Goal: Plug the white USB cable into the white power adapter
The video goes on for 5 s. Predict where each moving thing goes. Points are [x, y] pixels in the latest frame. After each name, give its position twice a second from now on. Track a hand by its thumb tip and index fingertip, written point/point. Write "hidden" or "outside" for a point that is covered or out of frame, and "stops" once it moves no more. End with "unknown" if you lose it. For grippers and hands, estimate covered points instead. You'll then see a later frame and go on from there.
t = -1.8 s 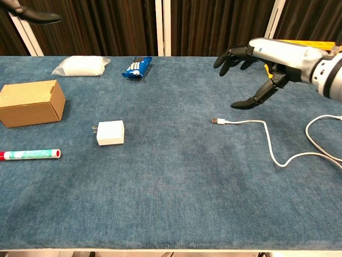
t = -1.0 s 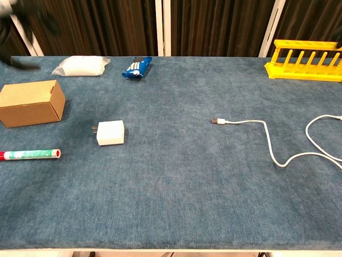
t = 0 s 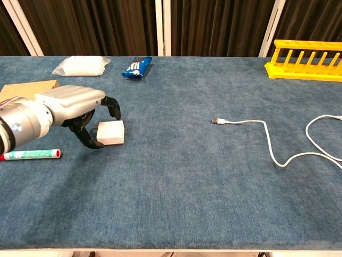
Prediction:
white power adapter: [110, 133] [111, 130] [111, 130] [114, 117] [125, 102] [125, 109] [125, 116] [126, 118] [126, 119] [124, 119] [117, 100]
left robot hand: [103, 146]/[119, 119] [101, 141]/[116, 116] [105, 141]/[116, 119] [112, 129]/[116, 106] [123, 114]/[124, 90] [123, 122]/[125, 98] [123, 128]/[126, 105] [124, 130]/[127, 107] [124, 131]/[126, 108] [122, 131]/[125, 108] [115, 112]/[117, 89]
right robot hand: outside outside outside [331, 82]/[323, 47] [244, 69]/[235, 49] [230, 99]/[224, 85] [219, 124]/[218, 114] [221, 126]/[222, 118] [220, 125]/[221, 118] [216, 123]/[218, 116] [217, 100]/[217, 92]

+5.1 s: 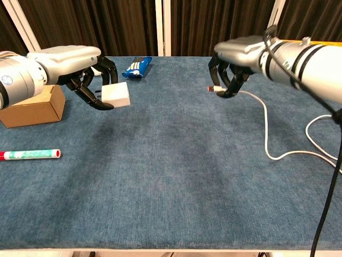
white power adapter: [115, 95] [125, 74] [131, 69] [136, 66] [140, 66] [141, 67] [143, 68] stops
white USB cable: [290, 153] [289, 146] [282, 145] [274, 144] [269, 143] [269, 142] stops
left robot hand: [113, 108]/[115, 85] [122, 86]/[124, 63] [128, 81]/[131, 58] [134, 78]/[137, 54] [137, 79]/[141, 55] [138, 80]/[142, 55] [139, 80]/[144, 56] [141, 81]/[145, 57] [142, 82]/[146, 58] [143, 82]/[147, 58] [140, 82]/[144, 58]
right robot hand: [217, 94]/[217, 86] [218, 70]/[219, 61] [198, 71]/[198, 63] [180, 72]/[179, 64] [170, 72]/[170, 64] [168, 71]/[168, 64] [166, 73]/[167, 66] [164, 74]/[165, 66] [162, 73]/[164, 66] [162, 73]/[162, 66] [168, 76]/[166, 65]

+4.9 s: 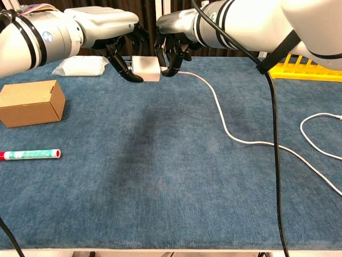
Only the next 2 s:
white power adapter: [146, 69] [136, 73] [124, 95] [122, 105] [122, 106]
white USB cable: [268, 143] [263, 143] [258, 143] [255, 144] [255, 144]
left robot hand: [143, 81]/[146, 57] [133, 85]/[136, 61] [121, 106]/[125, 85] [105, 101]/[117, 71] outside
right robot hand: [162, 74]/[164, 66] [183, 83]/[175, 63] [237, 77]/[231, 50] [278, 79]/[271, 52] outside

